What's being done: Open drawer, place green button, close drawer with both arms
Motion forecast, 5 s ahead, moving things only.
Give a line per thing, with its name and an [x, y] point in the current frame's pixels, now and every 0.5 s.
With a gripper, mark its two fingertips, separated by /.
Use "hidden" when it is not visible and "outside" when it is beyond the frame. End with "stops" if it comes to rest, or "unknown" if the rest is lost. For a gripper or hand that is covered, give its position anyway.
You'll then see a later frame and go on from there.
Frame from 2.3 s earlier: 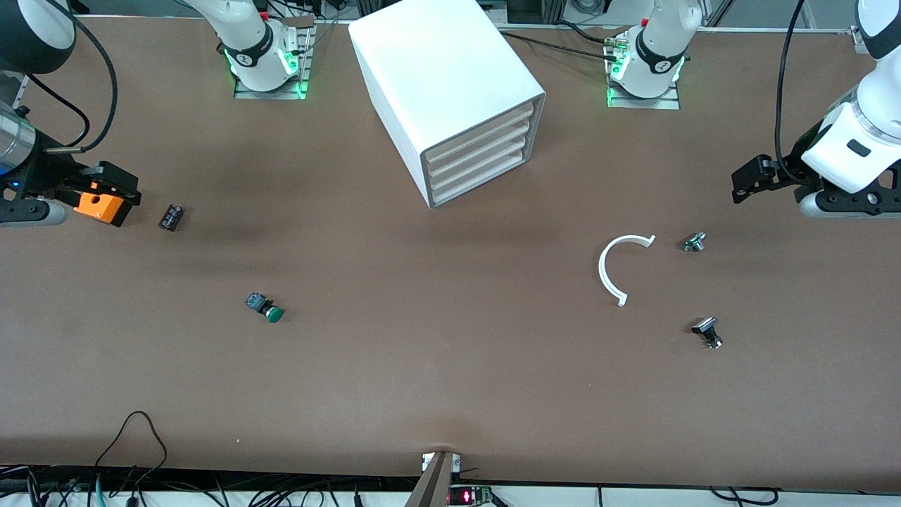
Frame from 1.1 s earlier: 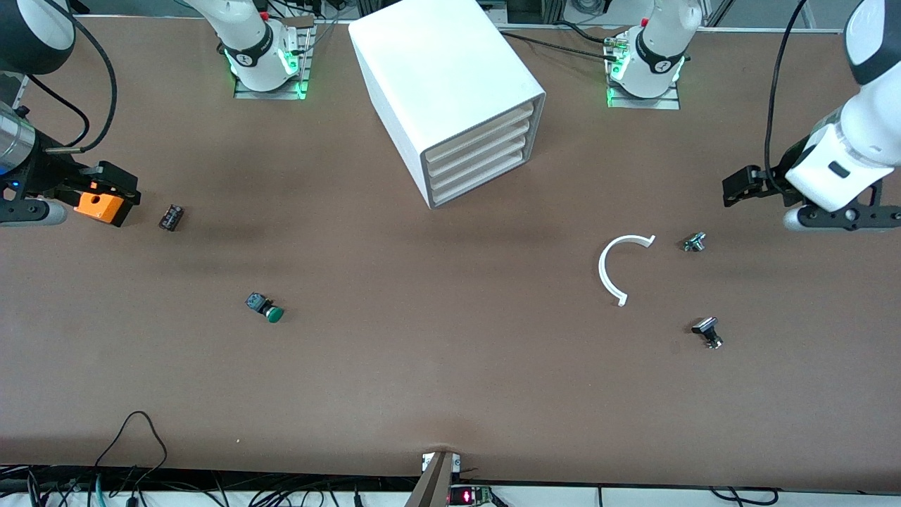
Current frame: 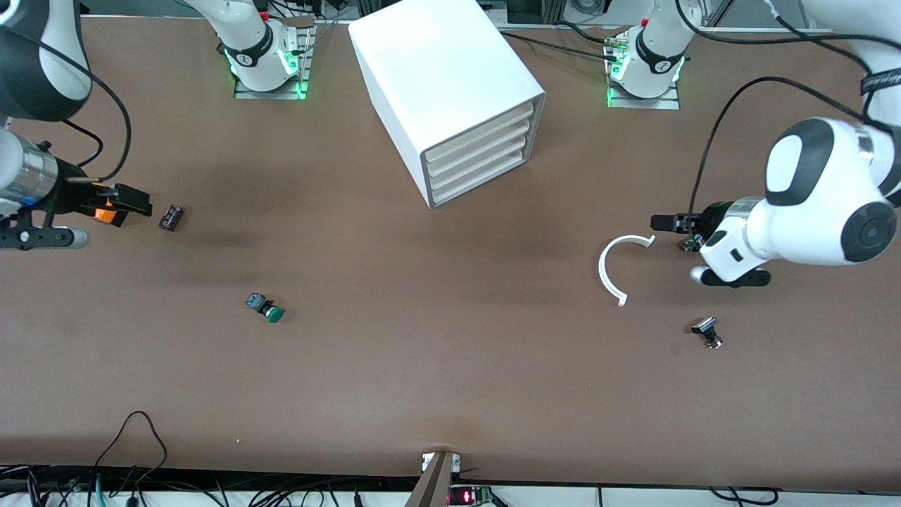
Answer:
green push button: [265, 307] [265, 307] [265, 307] [265, 307] [265, 307] [265, 307] [266, 308] [268, 313] [282, 321] [350, 299] [419, 255]
white drawer: [458, 135] [458, 135] [458, 135] [458, 135] [458, 135] [463, 141] [481, 168] [501, 200] stops
robot's left gripper: [652, 222]/[693, 223] [581, 209]/[609, 213] [528, 193]/[542, 207] [497, 159]/[507, 175] [495, 147]/[500, 155] [495, 148]/[497, 150] [531, 202]/[532, 204] [546, 229]/[553, 237] [584, 237]/[600, 259] [715, 257]/[754, 289] [782, 193]/[838, 213]
robot's right gripper: [97, 211]/[147, 211] [171, 246]/[218, 240] [190, 252]/[236, 244] [215, 278]/[255, 262] [230, 306]/[258, 276] [239, 317]/[262, 286] [248, 316]/[267, 289] [258, 315]/[268, 301] [269, 325]/[279, 309] [337, 309]/[344, 290] [418, 265]/[419, 246]

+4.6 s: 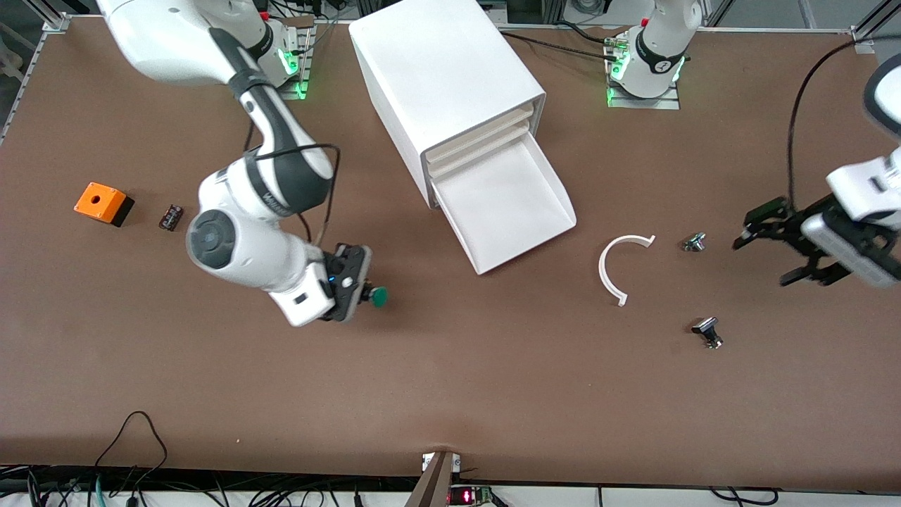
green push button: [367, 293] [433, 244] [488, 204] [493, 204] [497, 203] [502, 202] [503, 201] hidden [503, 201] stops
robot's left gripper: [738, 245]/[782, 278] [786, 186]/[846, 200] [775, 194]/[833, 194] [778, 195]/[836, 193] [774, 197]/[833, 196] stops
robot's right gripper: [357, 300]/[363, 281] [434, 254]/[434, 235] [479, 216]/[474, 199] [492, 200]/[485, 186] [498, 212]/[491, 198] [499, 216]/[488, 196] [504, 232]/[489, 200] [472, 257]/[481, 219] [431, 260]/[472, 237] [351, 243]/[398, 237] [253, 268]/[303, 276]

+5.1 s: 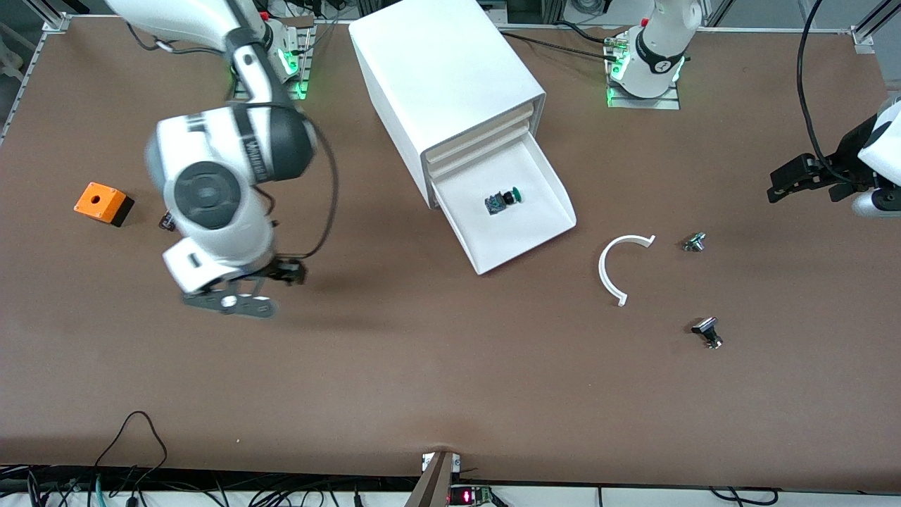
robot's left gripper: [771, 198]/[829, 197] [772, 197]/[829, 196] [772, 197]/[829, 196] [771, 197]/[829, 196] [771, 197]/[829, 196] [771, 197]/[829, 196] [771, 197]/[829, 196] [770, 197]/[828, 196] [767, 198]/[824, 197] [738, 223]/[790, 226] [688, 237]/[733, 242]
robot's right gripper: [237, 270]/[286, 280] [142, 262]/[192, 269] [89, 240]/[143, 241] [73, 222]/[128, 224] [71, 219]/[126, 220] [73, 220]/[128, 220] [73, 220]/[128, 220] [73, 220]/[128, 220] [72, 220]/[127, 220] [78, 214]/[132, 214] [78, 210]/[132, 210]

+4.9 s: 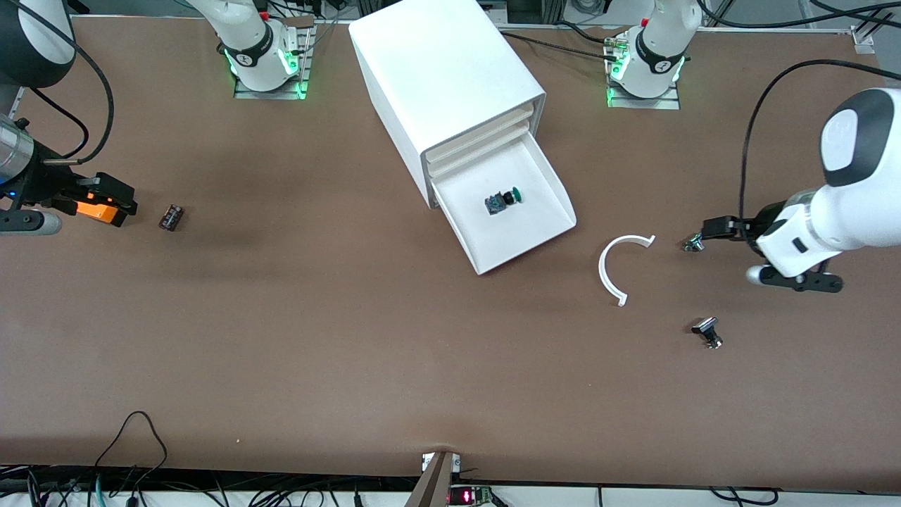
green push button: [503, 201] [503, 201] [503, 201] [503, 201] [491, 183] hidden hidden hidden hidden hidden hidden
white drawer: [501, 200] [501, 200] [501, 200] [501, 200] [490, 182] [466, 147] [458, 135] stops
robot's left gripper: [702, 235]/[748, 240] [613, 271]/[653, 263] [551, 284]/[586, 271] [536, 269]/[569, 258] [516, 244]/[549, 235] [488, 192]/[522, 186] [480, 174]/[514, 169] [524, 233]/[556, 220] [632, 253]/[668, 238] [732, 185]/[786, 172] [742, 190]/[796, 179]

